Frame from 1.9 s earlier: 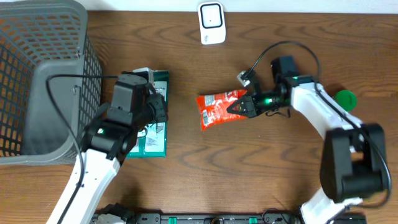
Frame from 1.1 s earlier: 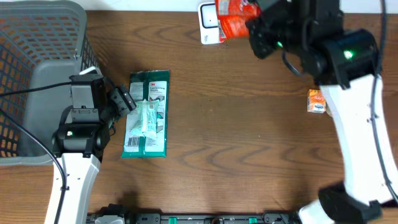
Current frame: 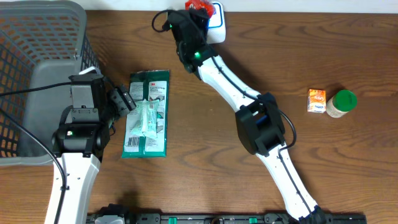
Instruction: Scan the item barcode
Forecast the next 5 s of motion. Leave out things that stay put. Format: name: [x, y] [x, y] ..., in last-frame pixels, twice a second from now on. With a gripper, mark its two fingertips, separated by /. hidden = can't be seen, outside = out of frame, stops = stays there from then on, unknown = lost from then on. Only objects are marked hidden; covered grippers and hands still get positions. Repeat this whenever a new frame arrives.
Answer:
red snack packet: [199, 8] [202, 14] [232, 20] [254, 37] [270, 63] [287, 89] [291, 95] [299, 91] [304, 87] stops
robot's left gripper: [101, 104]/[126, 92] [101, 104]/[126, 92] [101, 104]/[126, 92] [101, 104]/[126, 92] [101, 104]/[126, 92] [101, 104]/[126, 92] [101, 104]/[126, 92] [101, 104]/[126, 92] [101, 104]/[126, 92] [125, 116]/[147, 110] [139, 126]/[150, 124]
robot's right gripper: [204, 12]/[204, 12] [206, 19]/[206, 19] [225, 20]/[225, 20] [290, 51]/[290, 51] [298, 91]/[298, 91] [298, 97]/[316, 96] [258, 78]/[262, 77] [275, 98]/[279, 98] [261, 90]/[277, 89] [250, 91]/[265, 91] [250, 91]/[264, 91]

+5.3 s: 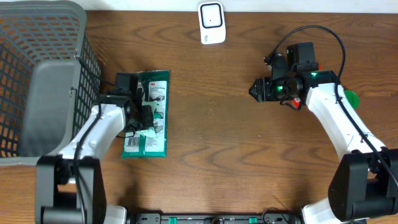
mint green wipes packet: [144, 119] [182, 121] [213, 122] [213, 122] [212, 123] [212, 122] [212, 122] [213, 129] [214, 133] stops
robot's left gripper: [142, 123]/[146, 123] [187, 118]/[191, 117] [199, 118]/[213, 119] [213, 129]/[213, 129] [209, 134]/[210, 134] [199, 131]/[204, 131] [199, 139]/[204, 140] [188, 125]/[194, 126] [185, 119]/[192, 119] [194, 136]/[201, 136] [189, 130]/[197, 129]
robot's right gripper: [250, 91]/[264, 91] [250, 93]/[264, 93] [247, 94]/[258, 93] [225, 97]/[225, 97] [213, 111]/[213, 111] [219, 104]/[221, 104] [209, 106]/[209, 106] [217, 123]/[218, 123] [222, 111]/[231, 108] [230, 123]/[234, 123] [225, 124]/[238, 122]

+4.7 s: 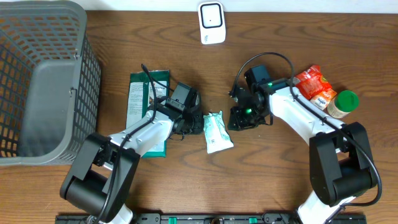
mint green wipes packet: [217, 133] [217, 133] [217, 133] [217, 132] [216, 131] [216, 131] [234, 95] [238, 38] [213, 4] [204, 2] [203, 2]
robot's left gripper: [197, 127]/[203, 127] [192, 122]/[201, 121] [200, 130]/[208, 128] [199, 128]/[205, 127] [200, 128]/[204, 127] [191, 115]/[202, 114] [124, 100]/[146, 94] [108, 102]/[135, 94] stops
robot's right gripper: [229, 127]/[234, 127] [223, 124]/[237, 121] [222, 123]/[234, 121] [217, 130]/[225, 130] [214, 126]/[218, 126] [217, 126]/[217, 126] [239, 91]/[239, 91] [240, 32]/[240, 32] outside outside [198, 4]/[198, 4]

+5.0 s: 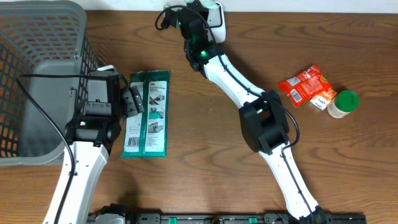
mint green wipes packet: [203, 2] [206, 6] [206, 12] [200, 19] [175, 65] [175, 66] [175, 66] [181, 68] [196, 88] [200, 93] [200, 99]
robot's left gripper: [107, 102]/[135, 94] [107, 102]/[135, 94] [107, 102]/[135, 94] [107, 102]/[135, 94] [107, 102]/[135, 94] [107, 102]/[135, 94] [107, 102]/[135, 94] [107, 102]/[135, 94] [107, 102]/[135, 94] [107, 101]/[135, 93] [148, 95]/[163, 93]
robot's right gripper: [198, 4]/[198, 4] [202, 5]/[202, 5] [202, 19]/[202, 19] outside [200, 25]/[201, 24] [173, 57]/[182, 46] [163, 66]/[176, 51] [182, 71]/[187, 67] [198, 97]/[206, 91] [208, 75]/[223, 68] [194, 94]/[200, 90]

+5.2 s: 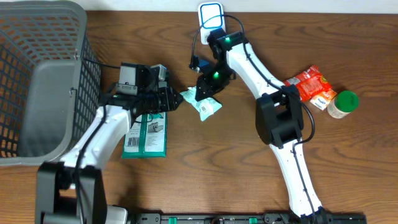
mint green wipes packet: [201, 103] [201, 60] [200, 18] [204, 1] [203, 2] [203, 4] [208, 8] [212, 12] [224, 46] [228, 61] [232, 64]
robot's left gripper: [171, 100]/[182, 98] [166, 94]/[177, 92] [127, 90]/[152, 83] stops
robot's right gripper: [198, 98]/[202, 96] [203, 89]/[203, 89] [191, 12]/[191, 12] outside [200, 12]/[200, 12] [200, 1]/[200, 1] [203, 13]/[203, 13] [207, 11]/[207, 11] [239, 28]/[241, 27] [225, 55]/[246, 45] [230, 63]/[232, 61]

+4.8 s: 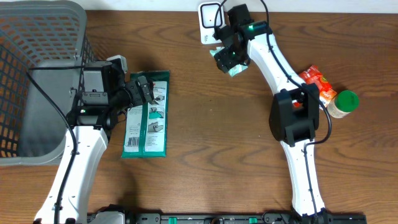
mint green wipes packet: [229, 60] [236, 70] [239, 75] [241, 78] [241, 78] [242, 79] [256, 83] [285, 89] [309, 98] [308, 113] [309, 118]
robot's right gripper: [220, 65]/[237, 55] [238, 72]/[238, 72] [268, 66]/[268, 66] [252, 70]/[275, 61] [230, 79]/[251, 65] [235, 84]/[245, 78] [249, 78]/[251, 77] [289, 90]/[291, 90] [308, 99]/[310, 99] [294, 102]/[323, 102] [316, 90]/[316, 90]

